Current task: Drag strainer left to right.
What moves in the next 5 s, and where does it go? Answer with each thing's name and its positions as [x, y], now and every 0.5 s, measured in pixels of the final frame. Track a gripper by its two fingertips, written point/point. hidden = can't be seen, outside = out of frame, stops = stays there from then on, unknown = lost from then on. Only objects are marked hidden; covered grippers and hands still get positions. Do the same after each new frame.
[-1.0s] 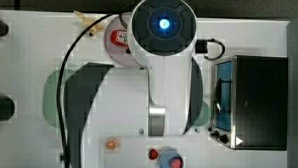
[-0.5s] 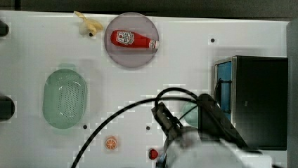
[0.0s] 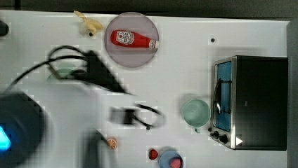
green oval strainer: [65, 99] [65, 99] [65, 99] [67, 99] [77, 100] [84, 99] [99, 99] [122, 98] [142, 100] [153, 99] [156, 100]
gripper: [112, 113]/[90, 85] [66, 123]/[58, 100] [56, 120]/[51, 99] [76, 118]/[74, 99] [90, 108]/[91, 90] [97, 107]/[98, 88] [113, 109]/[114, 91] [135, 107]/[137, 89] [154, 109]/[155, 91] [164, 111]/[166, 93] [169, 110]/[169, 91]

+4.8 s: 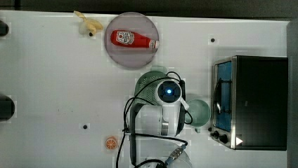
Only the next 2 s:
gripper: [166, 110]/[166, 91] [167, 110]/[164, 92] [167, 99]/[154, 78] [184, 111]/[163, 84] [182, 113]/[160, 86]

